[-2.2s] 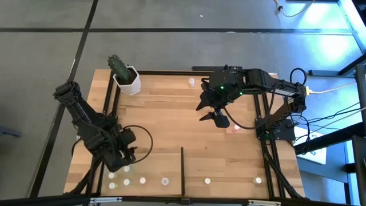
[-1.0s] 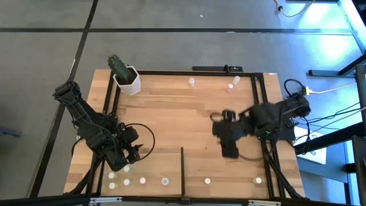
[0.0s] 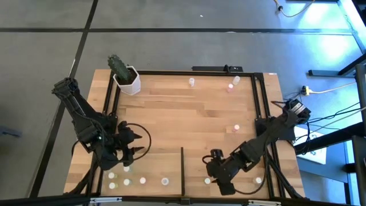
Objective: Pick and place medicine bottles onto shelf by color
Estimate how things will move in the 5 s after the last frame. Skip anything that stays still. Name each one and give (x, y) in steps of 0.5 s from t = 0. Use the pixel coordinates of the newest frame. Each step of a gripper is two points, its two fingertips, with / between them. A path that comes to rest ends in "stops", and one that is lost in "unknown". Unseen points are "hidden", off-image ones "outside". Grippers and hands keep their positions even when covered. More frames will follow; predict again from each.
robot's left gripper: (142, 138)/(144, 147) (142, 137)/(143, 147) (142, 137)/(143, 147) (142, 137)/(143, 147) (142, 137)/(143, 147) (142, 137)/(143, 147) (142, 137)/(143, 147) (142, 137)/(143, 147) (142, 137)/(143, 147) (143, 134)/(145, 144) (145, 129)/(148, 138)
robot's right gripper: (212, 182)/(210, 172) (212, 184)/(209, 175) (210, 185)/(207, 176) (206, 184)/(204, 175) (206, 182)/(204, 177) (204, 180)/(204, 175) (205, 176)/(205, 171) (204, 168)/(205, 163) (200, 145)/(201, 140) (188, 117)/(189, 113) (181, 119)/(182, 114)

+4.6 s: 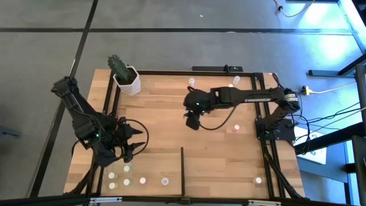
robot's left gripper: (143, 133)/(145, 142) (145, 128)/(148, 137) (145, 127)/(149, 136) stops
robot's right gripper: (185, 116)/(186, 112) (181, 120)/(182, 115) (181, 121)/(182, 117) (181, 121)/(182, 117) (178, 121)/(179, 117) (180, 122)/(180, 118) (180, 123)/(180, 117) (179, 124)/(180, 116) (179, 124)/(180, 116) (178, 122)/(179, 114) (178, 118)/(179, 108)

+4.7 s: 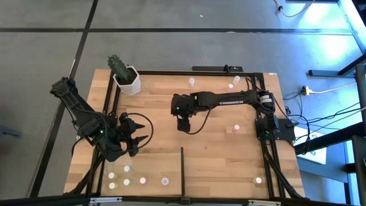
robot's left gripper: (145, 127)/(148, 136) (147, 123)/(150, 132) (161, 120)/(164, 128) (174, 121)/(175, 129) (178, 117)/(179, 124) (180, 115)/(180, 123) (181, 117)/(180, 125) (183, 117)/(182, 125) (183, 118)/(183, 124) (182, 122)/(182, 125) (178, 117)/(178, 120)
robot's right gripper: (178, 121)/(179, 112) (180, 111)/(181, 101) (194, 110)/(196, 99) (202, 111)/(203, 99) stops

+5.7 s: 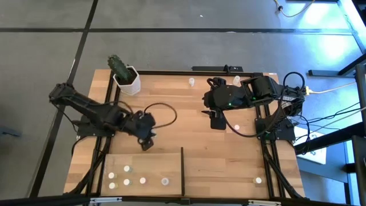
green medicine bottle with white cap: (151, 132) (136, 146) (128, 154) (127, 156) (126, 156) (127, 157) (127, 157) (128, 157) (128, 157) hidden hidden
robot's left gripper: (155, 131)/(156, 134) (137, 145)/(137, 148) (129, 153)/(129, 157) (128, 154)/(129, 158) (126, 152)/(128, 156) (127, 155)/(128, 159) (128, 155)/(129, 159) (128, 155)/(129, 159) (127, 154)/(130, 160) (127, 154)/(130, 161) (125, 148)/(128, 155)
robot's right gripper: (202, 111)/(203, 100) (203, 119)/(202, 107) stops

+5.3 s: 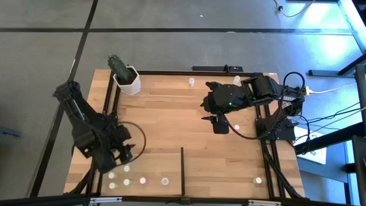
robot's left gripper: (131, 139)/(135, 145) (143, 123)/(147, 130) (145, 121)/(149, 128) (145, 121)/(149, 128) (145, 121)/(149, 128) (145, 121)/(149, 128) (145, 121)/(149, 127) (145, 120)/(150, 127) (148, 121)/(152, 128) stops
robot's right gripper: (202, 119)/(201, 107) (201, 118)/(200, 106) (207, 120)/(208, 108) (219, 115)/(223, 105) (233, 120)/(241, 116) (233, 126)/(241, 122) (233, 129)/(240, 125) (233, 128)/(241, 125) (233, 130)/(241, 127) (232, 131)/(240, 128) (234, 128)/(238, 126)

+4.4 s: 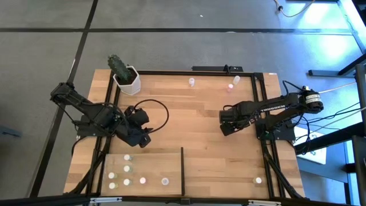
robot's right gripper: (232, 131)/(240, 128) (233, 128)/(238, 126) (232, 128)/(235, 126) (216, 121)/(219, 119) (194, 120)/(196, 117) (185, 121)/(185, 117) (184, 121)/(185, 117) (184, 124)/(184, 119) (181, 124)/(182, 118) (181, 124)/(182, 118) (179, 122)/(180, 115)

